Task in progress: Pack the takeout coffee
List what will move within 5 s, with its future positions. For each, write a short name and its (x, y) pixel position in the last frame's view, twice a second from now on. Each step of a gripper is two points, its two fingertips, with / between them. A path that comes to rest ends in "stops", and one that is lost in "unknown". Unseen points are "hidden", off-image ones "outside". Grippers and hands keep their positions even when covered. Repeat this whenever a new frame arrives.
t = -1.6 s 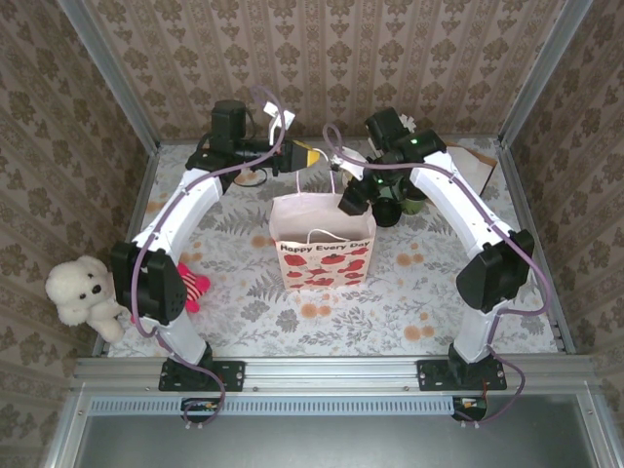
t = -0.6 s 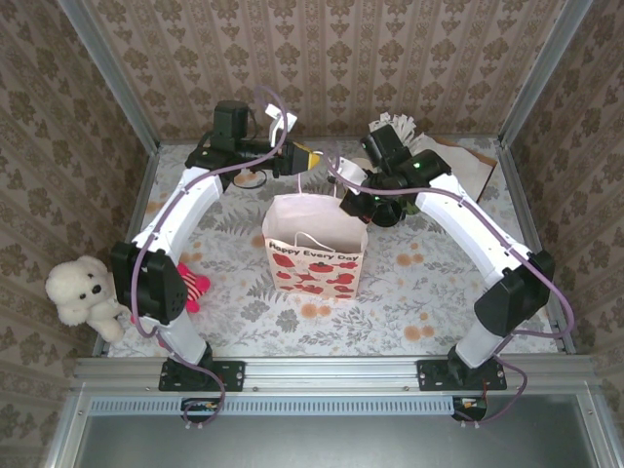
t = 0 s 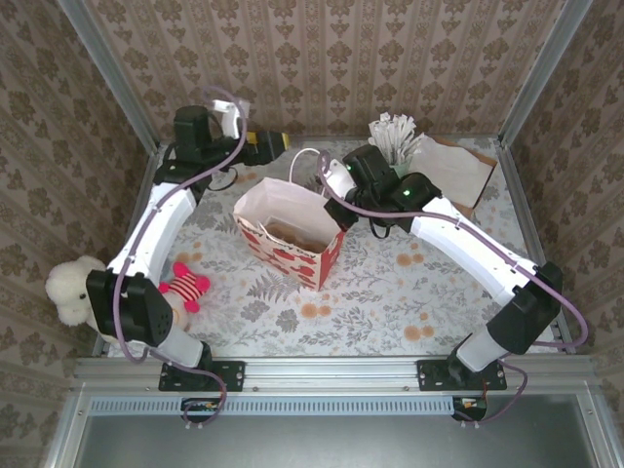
red and white paper gift bag: (291, 231) (294, 223) (298, 215) (299, 211) (297, 213) (300, 209) (303, 206) (309, 217) stops
brown cardboard cup carrier: (296, 243) (299, 232) (302, 221) (303, 216) (301, 219) (302, 215) (303, 213) (310, 224) stops
robot's left gripper: (264, 138)/(286, 139) (210, 141)/(240, 128) (212, 147)/(242, 134) (220, 149)/(248, 135) (226, 154)/(254, 139) (226, 167)/(254, 151) (224, 167)/(251, 151) (222, 167)/(250, 151) (220, 166)/(247, 149) (210, 171)/(236, 152) (203, 175)/(228, 154)
robot's right gripper: (329, 206)/(330, 205) (335, 206)/(335, 206) (333, 209)/(333, 209) (332, 210)/(332, 210) (327, 210)/(327, 210) (325, 197)/(345, 197) (327, 187)/(331, 186) (335, 199)/(338, 198) (348, 193)/(384, 186) (419, 184)/(454, 195) (407, 186)/(439, 194)

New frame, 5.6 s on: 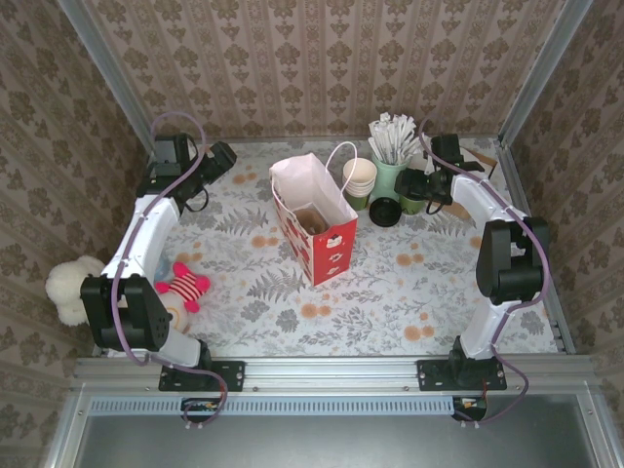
green coffee cup with black lid: (412, 194) (415, 193) (412, 225) (386, 246) (380, 254) stops
robot's left gripper: (203, 177)/(228, 156) (203, 178)/(228, 157) (220, 170)/(245, 153) (227, 168)/(253, 153) (227, 167)/(253, 152) (227, 168)/(253, 153) (224, 168)/(251, 154) (223, 172)/(250, 157) stops
robot's right gripper: (401, 187)/(431, 195) (406, 187)/(430, 193) (409, 220)/(433, 225) (381, 245)/(402, 242) (376, 252)/(399, 245) (374, 248)/(402, 239) (369, 240)/(404, 241) (364, 247)/(400, 248) (362, 250)/(398, 251) stops

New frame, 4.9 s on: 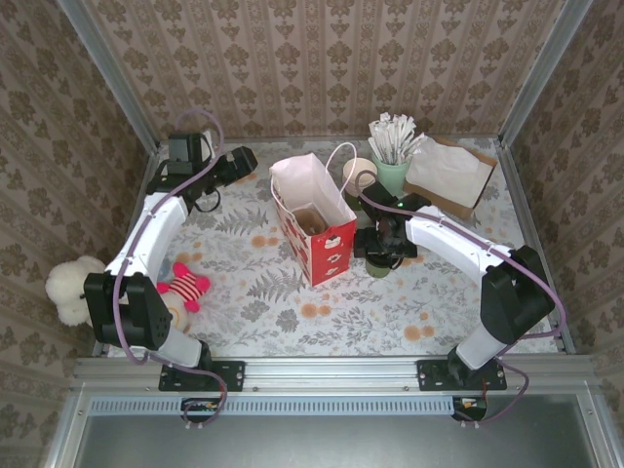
red and white paper gift bag: (313, 218) (313, 218) (313, 218) (313, 218) (313, 218) (313, 218) (313, 219) (313, 219) (313, 220) (310, 223) (304, 228)
green coffee cup with black lid: (379, 255) (383, 258) (389, 256) (396, 252) (397, 212) (379, 157) (348, 142) (330, 163) (311, 185) (305, 198) (307, 207)
robot's left gripper: (225, 175)/(252, 161) (228, 177)/(254, 163) (230, 173)/(256, 158) (230, 170)/(256, 156) (235, 156)/(262, 142) (245, 158)/(274, 148) (261, 171)/(287, 167) (266, 183)/(276, 182) (272, 183)/(273, 183) (270, 186)/(272, 186) (258, 193)/(260, 193)
robot's right gripper: (364, 253)/(399, 253) (368, 255)/(398, 254) (376, 256)/(407, 254) (381, 254)/(412, 251) (382, 213)/(416, 210) (375, 156)/(412, 150) (327, 147)/(363, 132) (310, 146)/(347, 126) (292, 188)/(323, 172) (295, 208)/(327, 197) (296, 209)/(328, 201)

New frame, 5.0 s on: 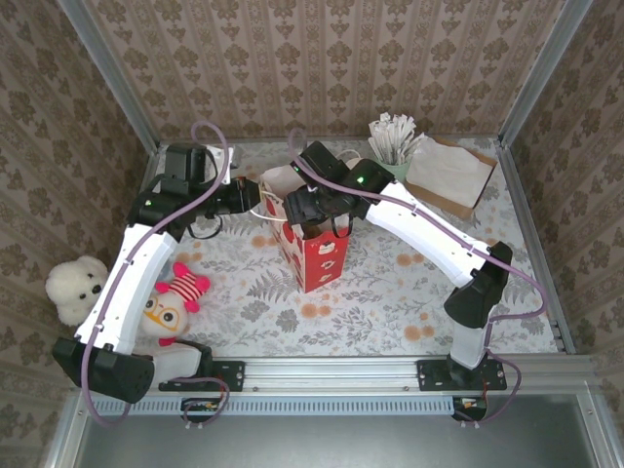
green coffee cup with black lid: (307, 207) (304, 213) (300, 219) (298, 224) (299, 226) (300, 229) (301, 230) (300, 229) (300, 229) (301, 227) (305, 224)
robot's left gripper: (258, 193)/(260, 193) (253, 196)/(255, 196) (250, 199)/(254, 199) (243, 189)/(260, 188) (236, 159)/(258, 158) (271, 164)/(289, 175) (280, 173)/(285, 177) stops
robot's right gripper: (296, 209)/(328, 200) (291, 204)/(323, 198) (292, 212)/(323, 206) (283, 222)/(314, 212) (286, 230)/(315, 217) (289, 230)/(318, 218) (288, 232)/(317, 218) (287, 232)/(316, 218) (288, 232)/(316, 219) (289, 232)/(317, 219) (292, 229)/(321, 216)

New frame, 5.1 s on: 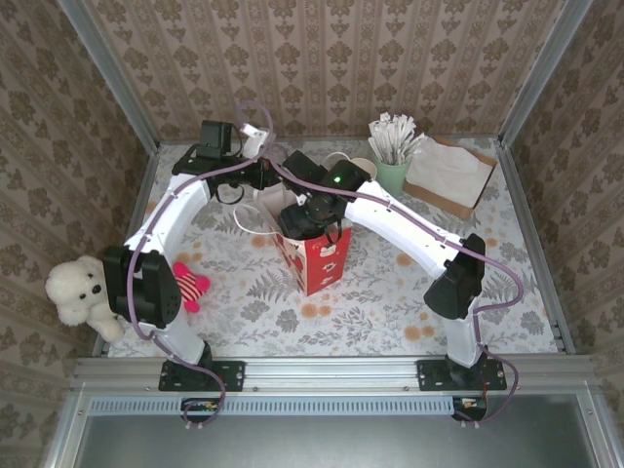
green coffee cup with black lid: (305, 223) (306, 225) (307, 229) (309, 232) (310, 233) (311, 235) (312, 235) (314, 235) hidden hidden hidden
robot's right gripper: (293, 229)/(322, 216) (294, 232)/(322, 220) (299, 241)/(326, 228) (304, 244)/(331, 229) (306, 247)/(332, 231) (307, 248)/(333, 232) (308, 246)/(333, 229) stops

